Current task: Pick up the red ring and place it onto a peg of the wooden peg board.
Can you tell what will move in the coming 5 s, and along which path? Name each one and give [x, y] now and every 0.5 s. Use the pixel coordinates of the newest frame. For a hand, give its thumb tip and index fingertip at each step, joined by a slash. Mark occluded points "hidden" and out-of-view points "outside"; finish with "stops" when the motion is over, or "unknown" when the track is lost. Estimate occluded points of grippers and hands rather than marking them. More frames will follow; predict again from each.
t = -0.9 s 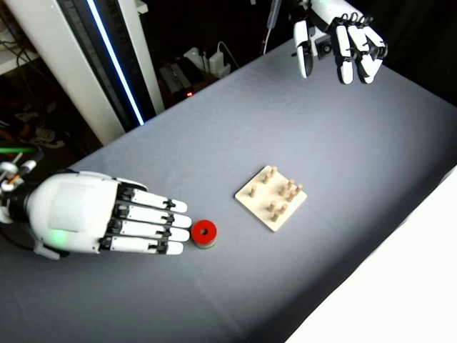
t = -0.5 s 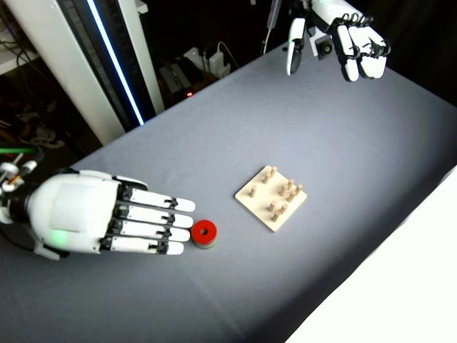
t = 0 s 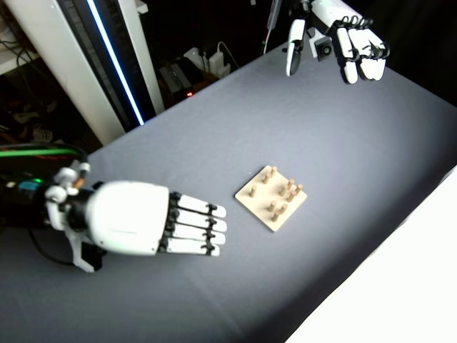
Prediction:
left robot hand: [184, 209]/[224, 213] [199, 221]/[233, 222] [205, 215]/[235, 214] [211, 209]/[237, 206] [216, 203]/[239, 198] [238, 188]/[258, 181] [247, 187]/[264, 181] [246, 187]/[260, 182] [232, 191]/[247, 186] [219, 195]/[235, 190] [208, 198]/[225, 194]

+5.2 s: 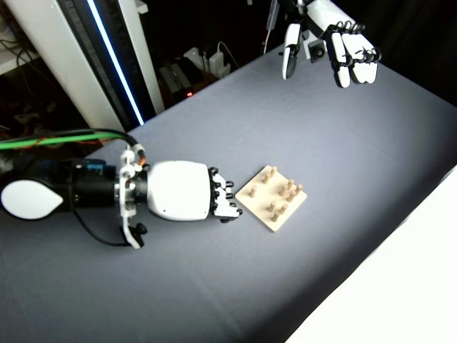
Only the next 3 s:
left robot hand: [209, 198]/[226, 194] [209, 195]/[226, 189] [208, 194]/[221, 190] [225, 193]/[240, 188] [242, 191]/[259, 186] [253, 189]/[270, 184] [256, 192]/[272, 186]

